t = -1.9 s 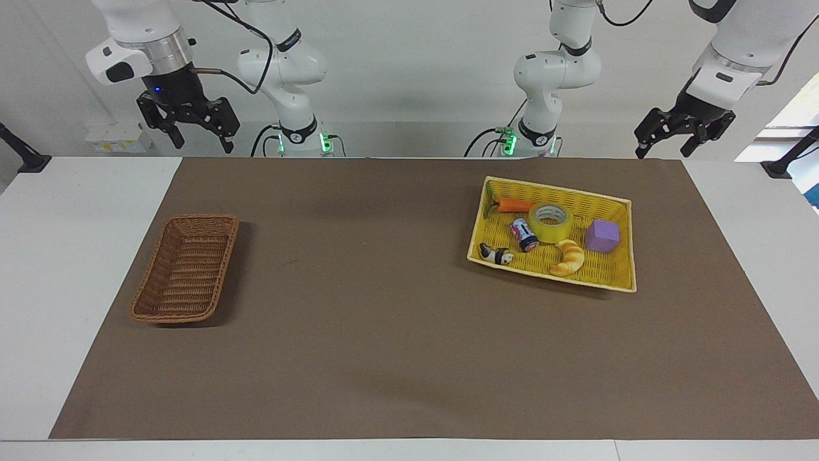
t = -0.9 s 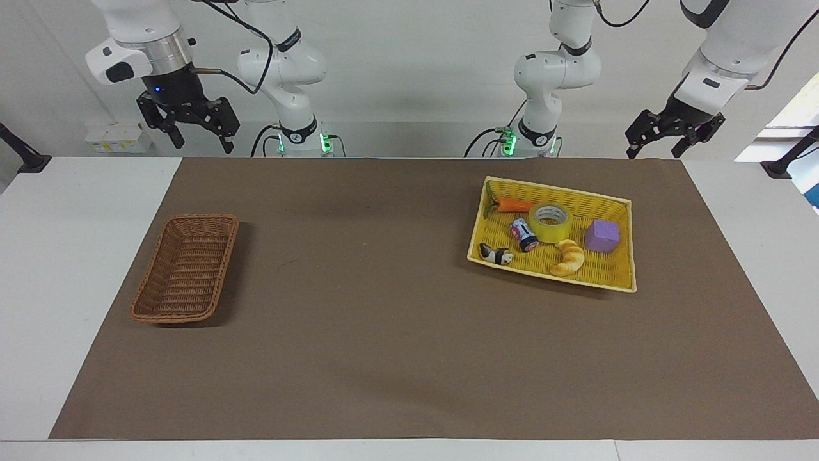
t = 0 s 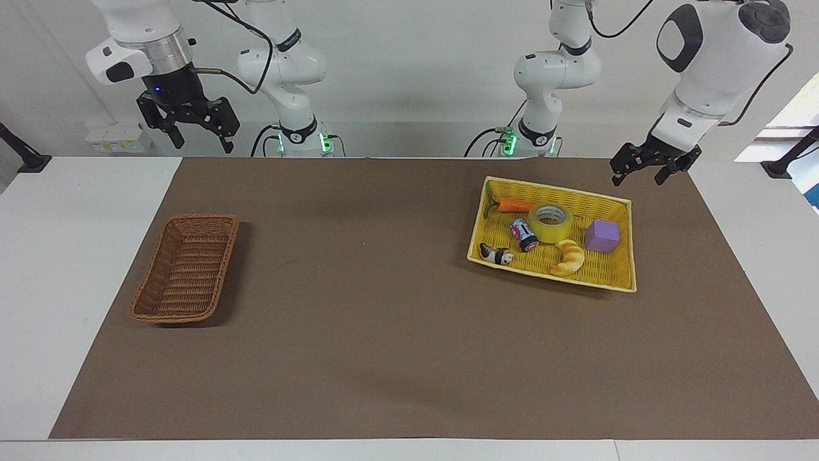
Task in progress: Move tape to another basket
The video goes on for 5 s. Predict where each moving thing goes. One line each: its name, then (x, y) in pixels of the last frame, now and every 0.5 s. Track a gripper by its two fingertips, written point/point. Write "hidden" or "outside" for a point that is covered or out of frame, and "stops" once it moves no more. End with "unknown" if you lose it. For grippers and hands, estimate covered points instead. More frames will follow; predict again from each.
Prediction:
yellow tape roll: (550, 222) (550, 222) (550, 222) (550, 222) (553, 222) (556, 222) (577, 202) (584, 171) (533, 157) (454, 154) (403, 151)
robot's left gripper: (618, 183)/(658, 181) (590, 196)/(628, 196) (573, 206)/(608, 206) (562, 212)/(594, 211) (561, 225)/(578, 224) (567, 227)/(575, 227) (590, 205)/(599, 205) (598, 174)/(607, 174) (547, 165)/(556, 166) (466, 161)/(475, 162) (414, 160)/(423, 162)
robot's right gripper: (182, 145)/(228, 149) (182, 145)/(228, 149) (182, 145)/(228, 149) (182, 145)/(228, 149) (182, 145)/(228, 149) (182, 145)/(228, 149) (182, 145)/(228, 149) (182, 145)/(228, 149) (208, 146)/(256, 141) (275, 143)/(317, 125) (318, 146)/(353, 121)

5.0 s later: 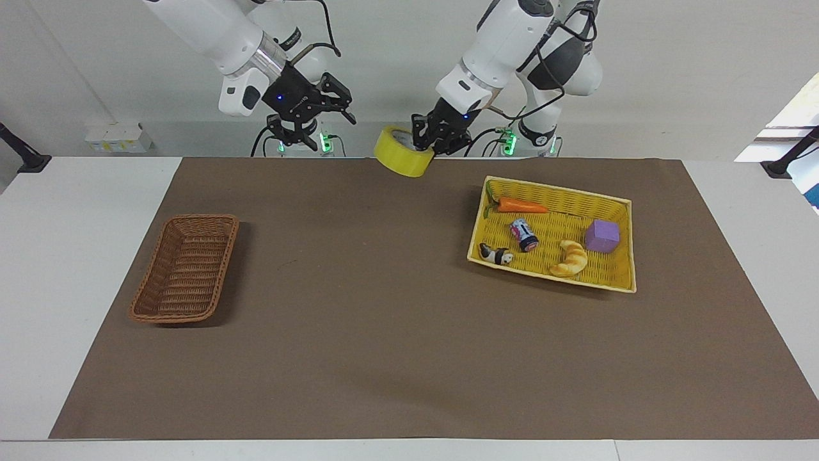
yellow tape roll: (404, 151) (367, 147) (358, 145) (349, 143) (316, 145) (269, 158) (226, 194) (198, 245) (194, 259) (193, 263) (190, 268)
robot's left gripper: (416, 160)/(425, 162) (379, 151)/(387, 153) (369, 148)/(378, 150) (361, 140)/(386, 144) (364, 130)/(396, 133) (403, 137)/(432, 134) (470, 168)/(497, 159) (552, 192)/(586, 190) (625, 199)/(666, 200) (638, 177)/(682, 176) (631, 167)/(674, 165)
robot's right gripper: (316, 145)/(352, 121) (337, 154)/(368, 127) (341, 151)/(358, 135) (341, 148)/(341, 148) (323, 149)/(323, 149) (263, 159)/(263, 159) (219, 202)/(219, 202) (194, 246)/(194, 246) (193, 261)/(193, 261) (191, 265)/(192, 265) (178, 270)/(195, 262)

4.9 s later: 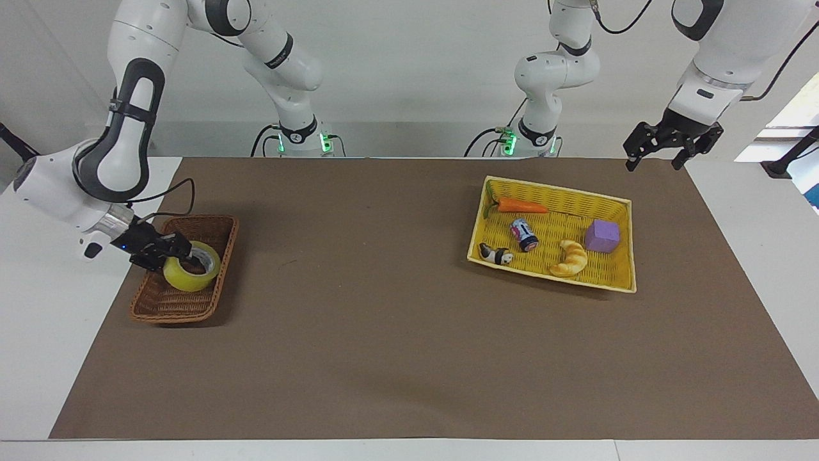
robot's right gripper: (182, 269)/(196, 263) (150, 268)/(184, 257) (159, 248)/(202, 247) (198, 208)/(241, 214) (177, 146)/(220, 153) (171, 141)/(214, 148) (172, 143)/(216, 149) stops

